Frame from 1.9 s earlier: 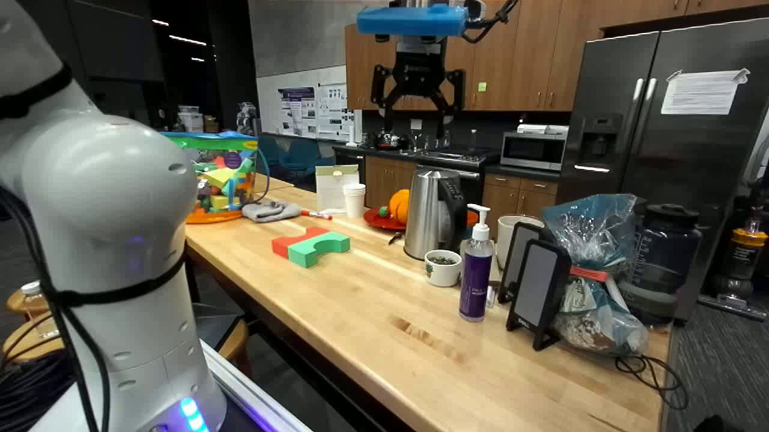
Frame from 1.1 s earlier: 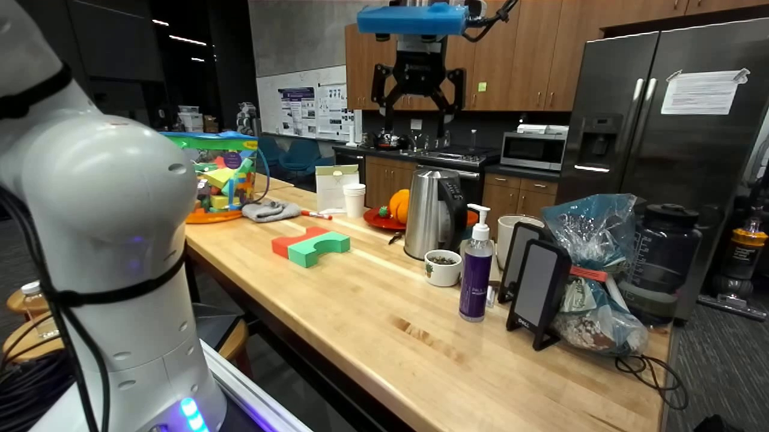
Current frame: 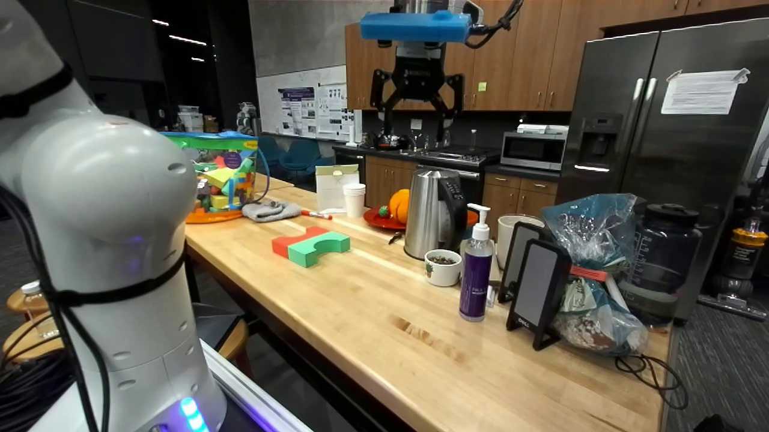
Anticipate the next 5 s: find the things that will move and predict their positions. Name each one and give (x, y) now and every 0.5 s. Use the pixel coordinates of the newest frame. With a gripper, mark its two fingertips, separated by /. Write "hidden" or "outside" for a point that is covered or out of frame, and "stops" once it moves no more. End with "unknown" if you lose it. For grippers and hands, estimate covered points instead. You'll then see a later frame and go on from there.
gripper: (438, 143)/(390, 138) (418, 187)/(375, 174) (396, 216)/(357, 200) (377, 218)/(340, 206) (355, 221)/(318, 213) (353, 225)/(317, 220) (353, 225)/(317, 220) (340, 220)/(304, 221) (315, 216)/(281, 225) (305, 235)/(272, 245) (299, 240)/(267, 252)

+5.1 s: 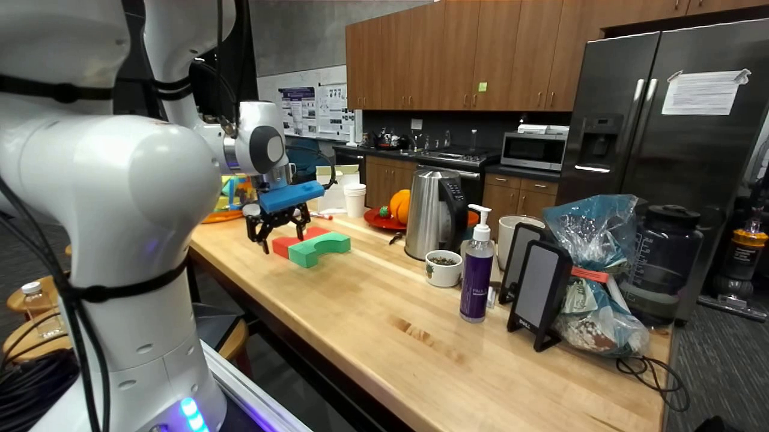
gripper: (300, 241)/(269, 253) (308, 237)/(279, 252) (310, 238)/(283, 255) (315, 239)/(287, 257) (314, 238)/(287, 258) (316, 230)/(288, 250) (317, 236)/(289, 256) (317, 232)/(290, 253) (314, 232)/(290, 255) (316, 237)/(294, 262) (323, 230)/(305, 257)

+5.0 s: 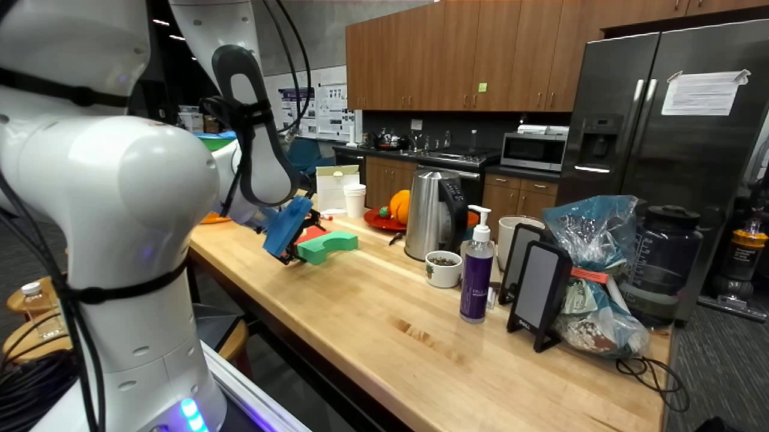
gripper: (323, 230)/(305, 257) (327, 226)/(312, 255) (329, 224)/(315, 252) (329, 210)/(317, 239) (323, 216)/(309, 245) (304, 213)/(286, 241) (276, 223)/(255, 249) (273, 228)/(252, 253) (275, 230)/(253, 255) (285, 233)/(262, 256) (287, 233)/(265, 255)

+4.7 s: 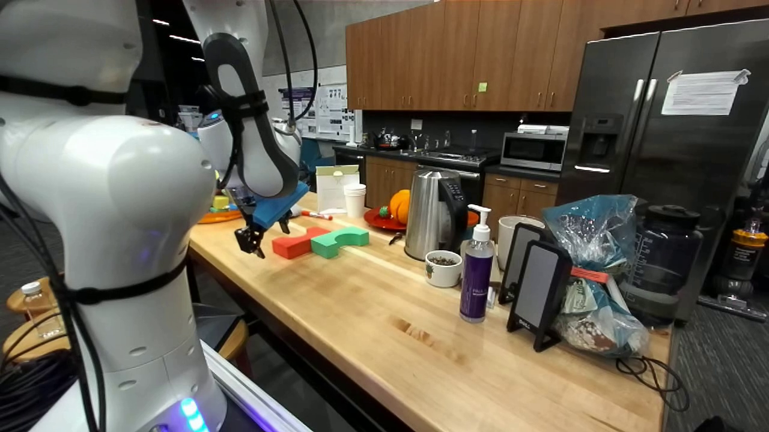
gripper: (286, 233)/(264, 255) (288, 234)/(266, 255) (291, 232)/(269, 252) (283, 229)/(261, 247) (290, 218)/(268, 235) (305, 208)/(283, 223) (308, 212)/(285, 226) (310, 214)/(287, 228) (317, 220)/(295, 234) (318, 227)/(295, 240) (319, 227)/(296, 240)

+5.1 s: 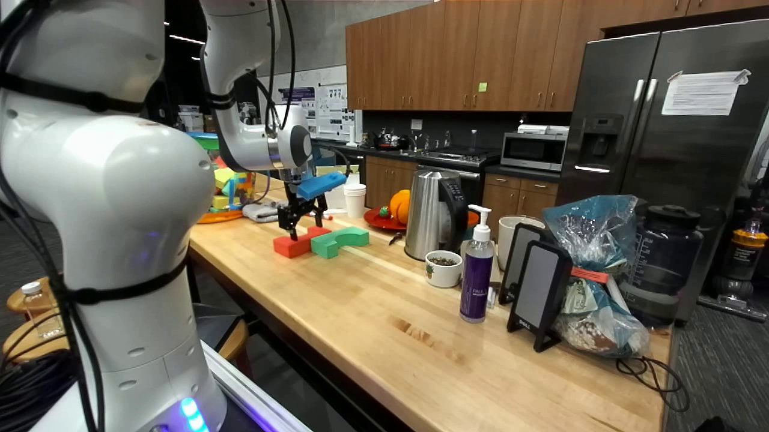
red foam arch block: (303, 241) (297, 243) (292, 246) (286, 248) (279, 251) (274, 256) (274, 260) (277, 263) (280, 265) (286, 265) (297, 267)
gripper: (319, 227)/(296, 240) (314, 231)/(291, 242) (307, 234)/(285, 244) (304, 235)/(282, 245) (295, 239)/(274, 250) (291, 244)/(270, 255) (291, 247)/(269, 260) (294, 250)/(269, 264) (300, 252)/(274, 265) (305, 253)/(279, 265) (316, 254)/(288, 266)

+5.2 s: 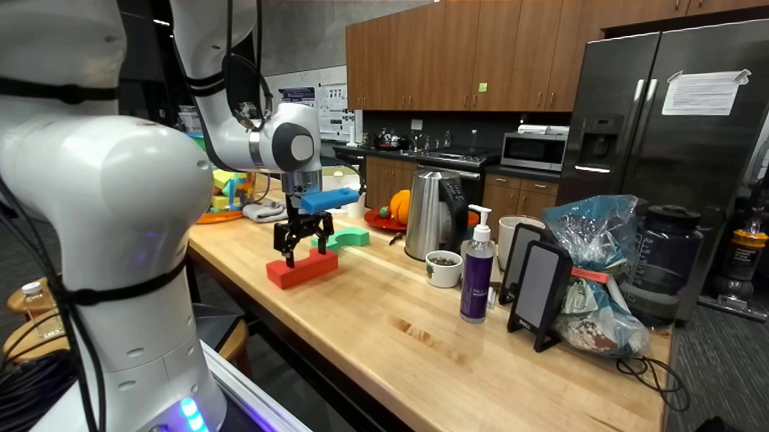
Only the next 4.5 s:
red foam arch block: (302, 268) (312, 270) (317, 271) (322, 271) (324, 271) (329, 269) (341, 264) (351, 260) (357, 257) (363, 254)
gripper: (321, 255)/(293, 267) (332, 257)/(302, 268) (338, 259)/(308, 269) (342, 260)/(311, 271) (344, 260)/(313, 271) (349, 257)/(318, 269) (360, 249)/(332, 263) (368, 243)/(342, 259) (374, 240)/(350, 256) (379, 237)/(355, 253)

